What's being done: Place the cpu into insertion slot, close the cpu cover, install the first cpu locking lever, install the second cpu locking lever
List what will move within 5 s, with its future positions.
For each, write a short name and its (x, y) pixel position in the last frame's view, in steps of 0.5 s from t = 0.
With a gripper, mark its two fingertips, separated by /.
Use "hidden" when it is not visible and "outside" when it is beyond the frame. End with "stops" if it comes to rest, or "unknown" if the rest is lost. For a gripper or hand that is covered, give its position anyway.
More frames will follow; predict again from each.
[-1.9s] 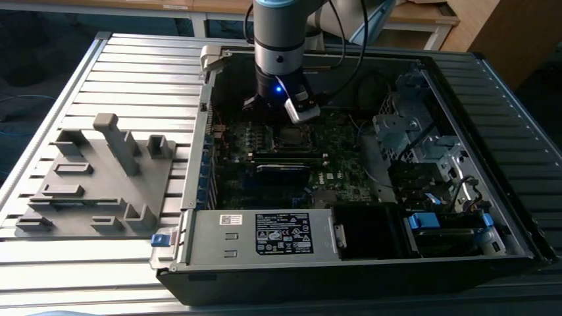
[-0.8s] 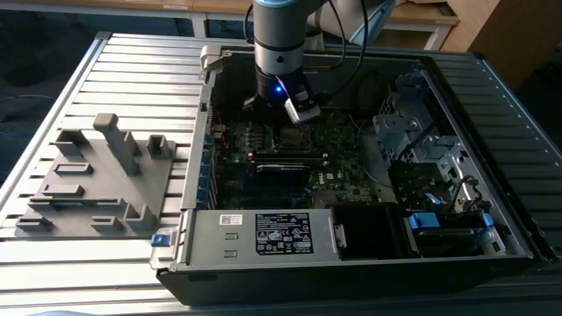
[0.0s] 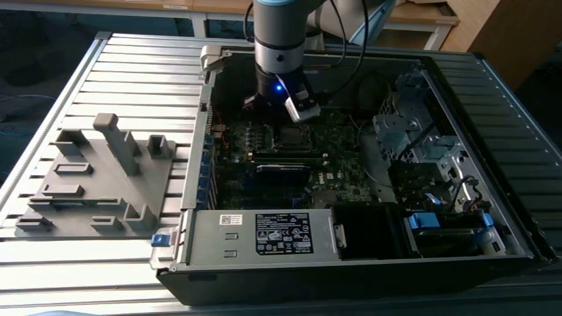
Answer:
gripper: (279, 137)/(279, 137) (279, 137)/(278, 137) (279, 136)/(278, 136) (279, 134)/(279, 134) (279, 134)/(279, 134) (283, 134)/(283, 134) (288, 134)/(288, 134) stops

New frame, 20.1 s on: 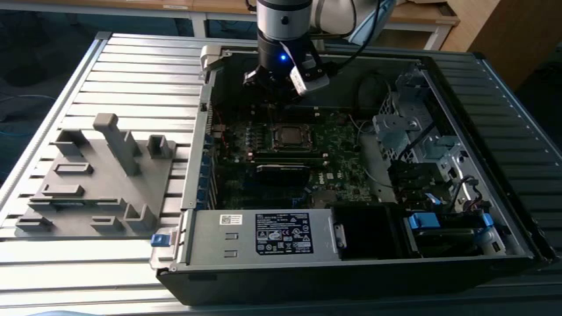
gripper: (281, 119)/(281, 119) (281, 119)/(280, 119) (277, 119)/(277, 119) (273, 119)/(273, 119) (273, 119)/(273, 119) (273, 117)/(273, 117) (273, 116)/(272, 116) (269, 116)/(269, 116) (267, 115)/(267, 115) (266, 112)/(266, 112) (264, 110)/(264, 110)

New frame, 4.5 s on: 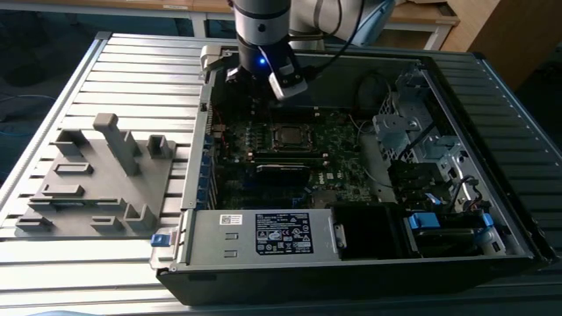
thin metal CPU locking lever: (269, 118) (269, 116) (269, 115) (270, 114) (273, 114) (277, 115) stops
gripper: (266, 112)/(266, 112) (264, 110)/(264, 110) (264, 106)/(264, 106) (264, 105)/(264, 105) (266, 105)/(266, 105) (274, 105)/(274, 105) (280, 105)/(280, 105) stops

